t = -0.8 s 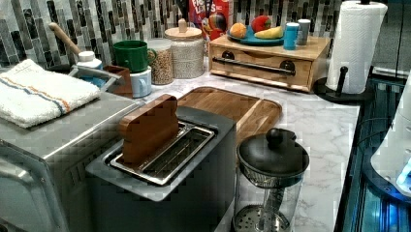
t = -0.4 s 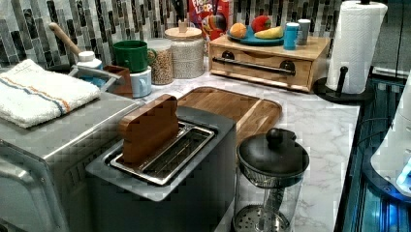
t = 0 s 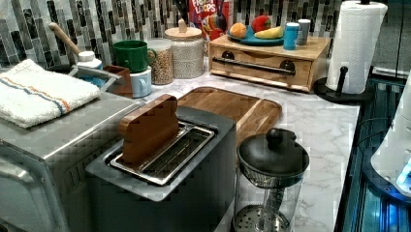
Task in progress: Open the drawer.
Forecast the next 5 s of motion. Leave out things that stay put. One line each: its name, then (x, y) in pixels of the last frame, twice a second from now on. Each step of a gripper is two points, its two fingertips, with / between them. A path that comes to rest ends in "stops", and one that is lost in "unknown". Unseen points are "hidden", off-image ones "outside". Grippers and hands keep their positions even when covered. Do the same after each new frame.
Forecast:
black robot gripper: (182, 15)/(196, 6) (196, 30)/(213, 19) (211, 40)/(228, 29) (222, 41)/(236, 30) (229, 40)/(241, 29) (231, 44)/(243, 33) (229, 55)/(239, 42) (234, 64)/(243, 51) (243, 78)/(252, 65) (249, 85)/(260, 71) (252, 88)/(264, 74)

